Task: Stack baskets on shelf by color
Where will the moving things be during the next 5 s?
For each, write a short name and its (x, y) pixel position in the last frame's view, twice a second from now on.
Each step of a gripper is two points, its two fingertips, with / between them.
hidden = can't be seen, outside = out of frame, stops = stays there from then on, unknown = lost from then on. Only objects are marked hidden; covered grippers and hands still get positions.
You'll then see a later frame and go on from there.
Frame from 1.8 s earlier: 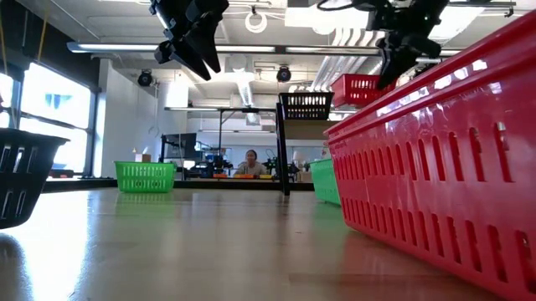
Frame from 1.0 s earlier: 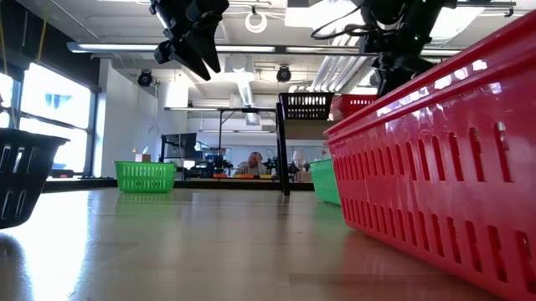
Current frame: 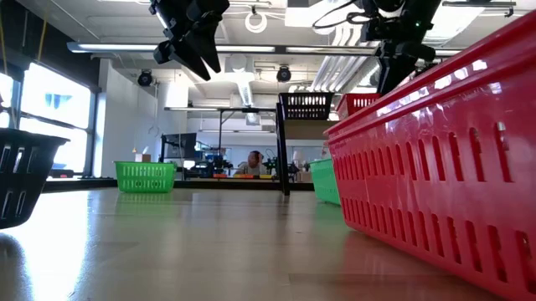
green plastic basket: (360, 180) (360, 180) (360, 180) (360, 180) (360, 180) (360, 180) (360, 180) (360, 180) (368, 170) (378, 136) (390, 79)
robot's left gripper: (210, 80)/(218, 73) (210, 80)/(218, 73) (210, 79)/(218, 73) (210, 79)/(216, 74) (204, 82)/(209, 77) stops
robot's right gripper: (381, 96)/(379, 96) (373, 68)/(372, 70) (379, 27)/(376, 36) (389, 36)/(384, 46) (396, 98)/(390, 104) (391, 124)/(386, 129) (387, 145)/(382, 148) (397, 173)/(393, 174) (402, 165)/(401, 165) (397, 119)/(397, 119) (398, 57)/(398, 57)

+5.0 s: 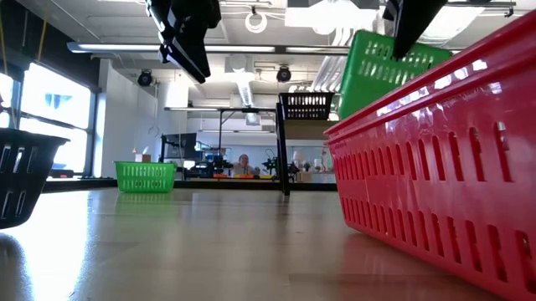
green plastic basket: (390, 79) (395, 43) (407, 35) (423, 55) (426, 71) (428, 78) (430, 77) (434, 73) (437, 75) hidden (439, 85)
robot's right gripper: (398, 57)/(398, 57) (403, 17)/(403, 17) (418, 24)/(418, 24) (435, 48)/(435, 48) (434, 64)/(434, 64) (434, 70)/(434, 70) (435, 70)/(435, 70) (435, 70)/(435, 70) (446, 59)/(446, 59) (456, 77)/(456, 77) (453, 74)/(453, 74)

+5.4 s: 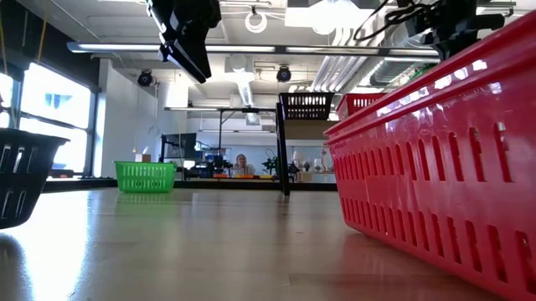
robot's left gripper: (204, 82)/(209, 78) (204, 82)/(209, 78) (204, 82)/(209, 79) (204, 82)/(209, 79) (204, 82)/(209, 79) (193, 82)/(198, 75) (178, 64)/(178, 52) (132, 29)/(120, 5) (10, 13)/outside outside outside
robot's right gripper: (449, 80)/(449, 80) (448, 80)/(444, 80) (446, 80)/(441, 79) (449, 66)/(446, 66) (453, 67)/(450, 70) (453, 59)/(452, 65) (442, 25)/(441, 36) outside outside/(430, 7) outside/(431, 11) outside/(435, 9)

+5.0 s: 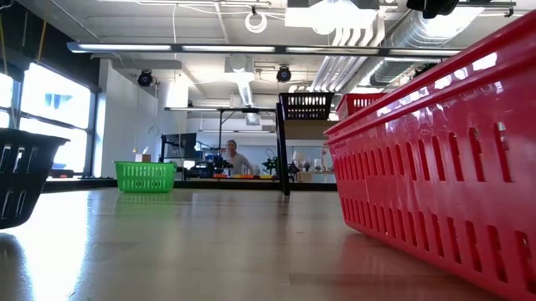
black plastic basket: (13, 177) (13, 177) (21, 178) (59, 129) (141, 85) (234, 89) (237, 95) (242, 97) (255, 93) (263, 95) (282, 116)
robot's left gripper: outside outside outside outside (115, 102)/(116, 102) (204, 98)/(204, 98) (212, 101)/(212, 101) (214, 102)/(214, 102) (225, 99)/(225, 99) (233, 96)/(235, 96) (230, 100)/(241, 93)
robot's right gripper: outside/(435, 9) outside/(437, 9) outside/(439, 5) outside/(443, 10) outside outside (275, 4)/(267, 9) (256, 62)/(253, 64) (266, 84)/(265, 85) (273, 92)/(273, 93) (286, 102)/(286, 102)

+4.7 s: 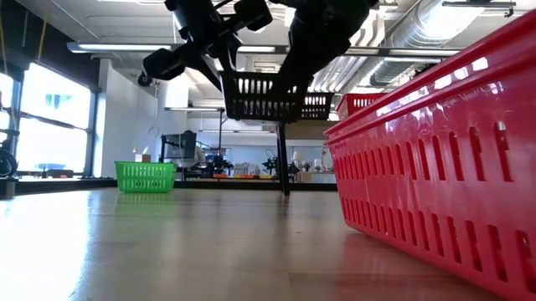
black plastic basket: (265, 96) (294, 130) (308, 96) (310, 42) (308, 38) (307, 52) (307, 78) (311, 91) (311, 96) stops
robot's left gripper: (232, 97)/(237, 95) (229, 103)/(242, 96) (227, 97)/(236, 92) (221, 71)/(227, 66) (224, 69)/(229, 65) (217, 74)/(222, 70) (211, 77)/(218, 73) stops
robot's right gripper: (274, 93)/(274, 93) (305, 113)/(305, 113) (325, 72)/(325, 72) (320, 11)/(320, 11) (311, 9)/(311, 9) (312, 54)/(312, 54) (314, 79)/(314, 79) (318, 88)/(318, 88) stops

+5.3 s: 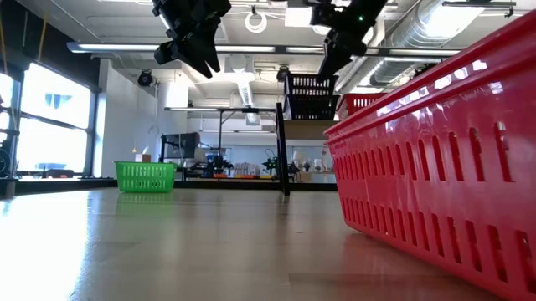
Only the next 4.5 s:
black plastic basket: (311, 90) (312, 93) (314, 95) (313, 94) (312, 93) (312, 97) (312, 99) (312, 100) (313, 104) (313, 107)
robot's right gripper: (318, 83)/(318, 83) (323, 84)/(323, 84) (322, 84)/(322, 83) (321, 72)/(321, 72) (323, 78)/(323, 78) (328, 83)/(328, 82) (319, 71)/(321, 71) (322, 85)/(324, 85) (316, 87)/(318, 87) (310, 74)/(312, 75)

